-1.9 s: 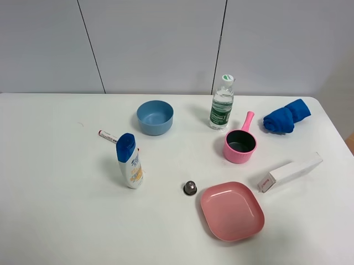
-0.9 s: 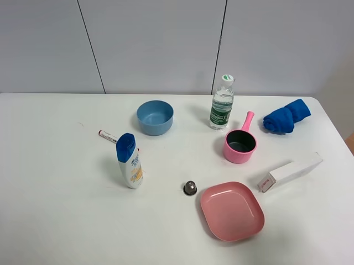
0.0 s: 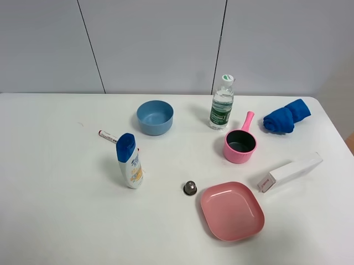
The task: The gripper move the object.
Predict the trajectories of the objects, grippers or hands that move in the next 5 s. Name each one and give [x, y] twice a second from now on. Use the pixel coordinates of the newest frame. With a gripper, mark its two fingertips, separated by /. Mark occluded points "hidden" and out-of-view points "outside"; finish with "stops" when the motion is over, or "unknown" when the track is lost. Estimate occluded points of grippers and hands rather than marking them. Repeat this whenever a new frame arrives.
black robot gripper: outside outside outside [326, 92]/[334, 82] [262, 125]/[272, 110] [224, 155]/[236, 136] [199, 178]/[212, 157] [192, 189]/[204, 167] [189, 195]/[201, 173] [186, 198]/[198, 177] [185, 199]/[197, 178]

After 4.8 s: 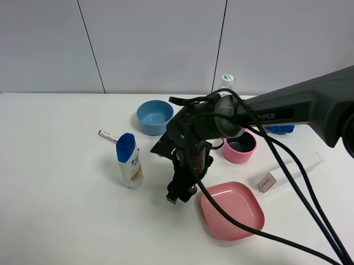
small dark metallic coffee capsule: [190, 188] [190, 188] hidden hidden hidden hidden hidden hidden hidden [217, 113] [244, 116]
black robot gripper: [185, 199]/[197, 177] [185, 199]/[196, 179] [186, 196]/[195, 181] [187, 192]/[193, 184] [188, 192]/[193, 184] [190, 187]/[195, 179] [195, 169]/[201, 162] [205, 143]/[211, 136] [203, 121]/[210, 116] [212, 116]/[221, 112] [240, 116]/[250, 115]

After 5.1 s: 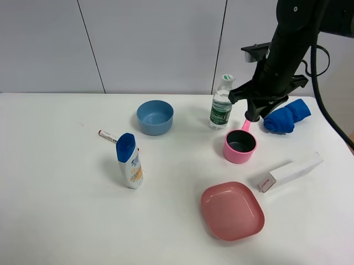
small dark metallic coffee capsule: [252, 116] [257, 126] [251, 136] [244, 140] [243, 142] [243, 147] stops
black robot gripper: [248, 116]/[258, 116] [253, 125]/[263, 126] [246, 135]/[256, 136] [240, 139]/[249, 140] [239, 141]/[248, 142] [236, 141]/[251, 141] [234, 134]/[261, 128] outside outside outside outside

